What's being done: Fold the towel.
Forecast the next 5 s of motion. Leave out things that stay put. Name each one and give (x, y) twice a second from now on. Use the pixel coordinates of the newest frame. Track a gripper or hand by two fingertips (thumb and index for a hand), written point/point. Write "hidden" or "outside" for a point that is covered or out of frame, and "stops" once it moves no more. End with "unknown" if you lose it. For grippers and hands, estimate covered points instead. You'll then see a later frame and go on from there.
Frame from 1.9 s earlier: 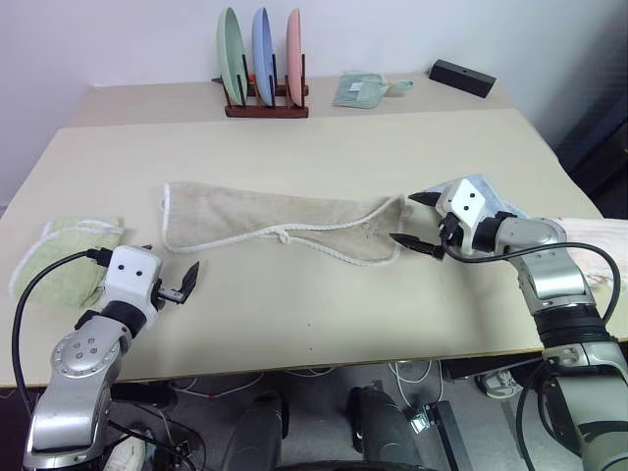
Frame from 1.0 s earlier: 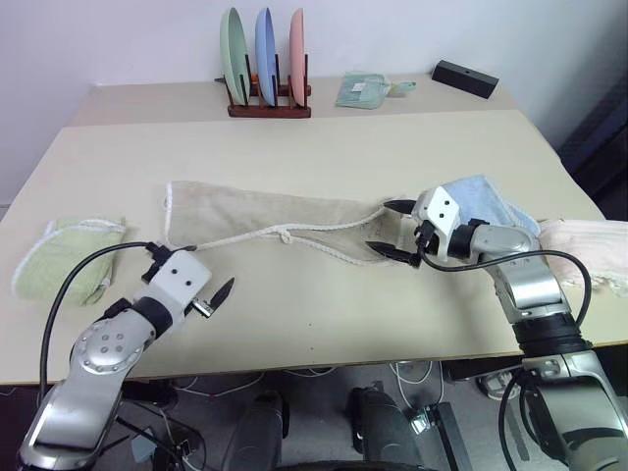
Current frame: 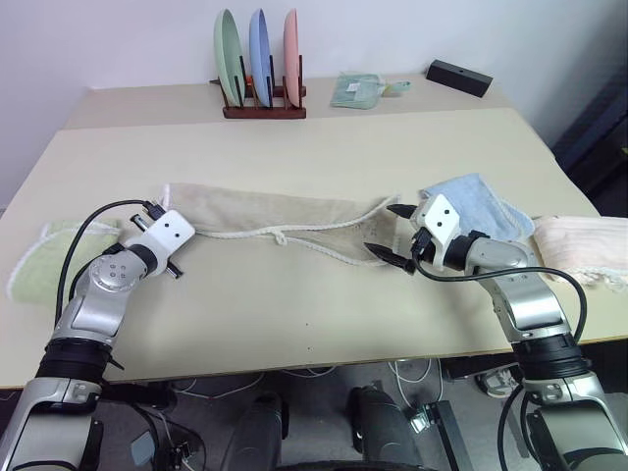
beige towel with white trim: (282, 222) (279, 223) (276, 225) (280, 185) (277, 180) (281, 217) (286, 249) stops
left gripper: (190, 230)/(194, 233) (188, 239)/(192, 242) (187, 246)/(191, 249) (162, 144)/(165, 147) (150, 180)/(153, 184) (149, 247)/(152, 251) (157, 272)/(160, 274) (167, 250)/(170, 252) (145, 217)/(166, 225) (201, 225)/(229, 247) (291, 250)/(313, 282)
right gripper: (386, 207)/(363, 242) (384, 183)/(372, 224) (377, 191)/(377, 203) (395, 116)/(396, 121) (401, 153)/(401, 157) (410, 212)/(411, 216) (407, 230)/(408, 236) (386, 208)/(386, 213) (404, 182)/(390, 207) (411, 216)/(388, 245) (384, 241)/(377, 248)

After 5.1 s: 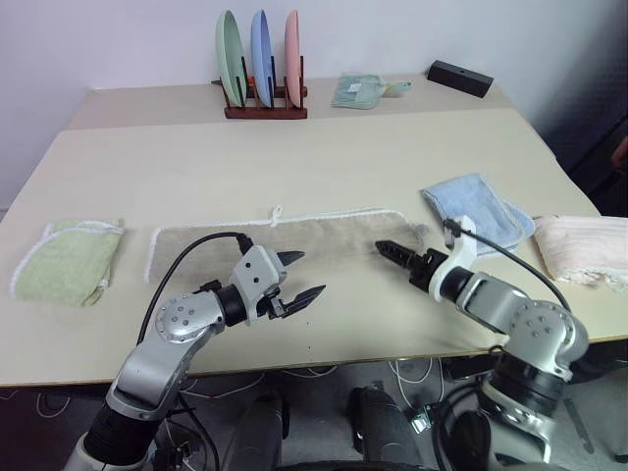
beige towel with white trim: (283, 246) (290, 244) (293, 245) (295, 245) (295, 245) (295, 245) (295, 245) (295, 245) (295, 245) (242, 229) (274, 239)
left gripper: (304, 253)/(326, 286) (297, 256)/(320, 287) (292, 249)/(316, 278) (287, 242)/(312, 269) (283, 245)/(307, 272) (270, 261)/(298, 281) (228, 300)/(270, 300) (222, 253)/(228, 256) (206, 255)/(211, 258) (184, 192)/(189, 196) (300, 239)/(307, 245)
right gripper: (379, 241)/(375, 244) (410, 234)/(406, 236) (374, 239)/(370, 243) (339, 244)/(335, 250) (345, 235)/(335, 270) (341, 229)/(339, 233) (348, 189)/(335, 215) (325, 197)/(312, 245) (324, 203)/(310, 252) (334, 206)/(320, 253) (344, 213)/(329, 255)
human hand: (616, 166)/(613, 169) (583, 143)/(576, 146) (575, 136)/(568, 140) (566, 129)/(560, 133) (564, 126)/(559, 131) (561, 122)/(556, 127) (557, 125)/(552, 130) (563, 129)/(558, 133) (560, 128)/(555, 132) (563, 128)/(558, 133) (556, 124)/(551, 129)

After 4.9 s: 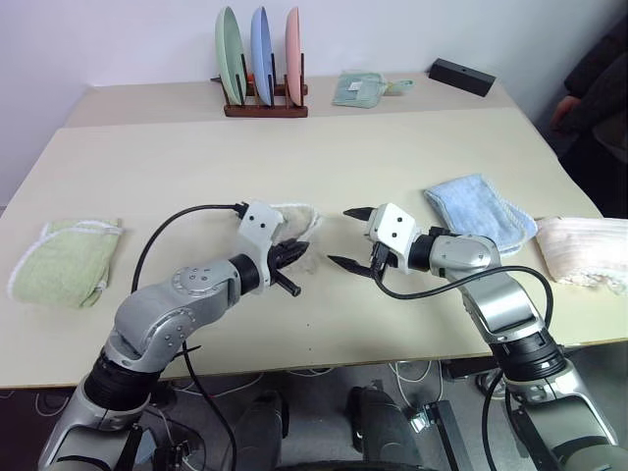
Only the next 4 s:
beige towel with white trim: (274, 238) (274, 239) (275, 241) (276, 242) (276, 242) (269, 243) (321, 230) (411, 210) (481, 192)
left gripper: (306, 241)/(309, 244) (274, 230)/(300, 245) (264, 232)/(276, 239) (258, 234)/(261, 236) (231, 245)/(238, 248) (227, 247)/(235, 251) (242, 245)/(249, 249) (266, 242)/(273, 246) (286, 238)/(292, 243)
right gripper: (342, 212)/(327, 256) (349, 215)/(338, 248) (318, 231)/(312, 246) (304, 237)/(299, 244) (327, 235)/(304, 243) (300, 239)/(290, 242) (347, 231)/(344, 235) (438, 220)/(434, 225) (519, 199)/(513, 205)

